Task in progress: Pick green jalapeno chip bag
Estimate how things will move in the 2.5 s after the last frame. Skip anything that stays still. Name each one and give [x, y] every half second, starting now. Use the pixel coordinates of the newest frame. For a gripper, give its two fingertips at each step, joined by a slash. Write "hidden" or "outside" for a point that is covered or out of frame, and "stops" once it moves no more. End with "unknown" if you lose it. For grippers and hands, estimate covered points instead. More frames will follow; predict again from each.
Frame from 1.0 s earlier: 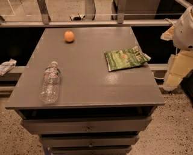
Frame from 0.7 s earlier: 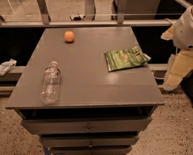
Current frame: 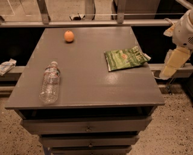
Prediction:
green chip bag: [125, 59] [125, 59] [125, 59] [125, 58] [124, 56] [124, 54]
robot gripper: [163, 79]/[161, 73] [152, 73]/[153, 67] [142, 67]/[144, 61] [135, 62]/[137, 56] [134, 57]/[136, 53] [134, 53]/[135, 51]

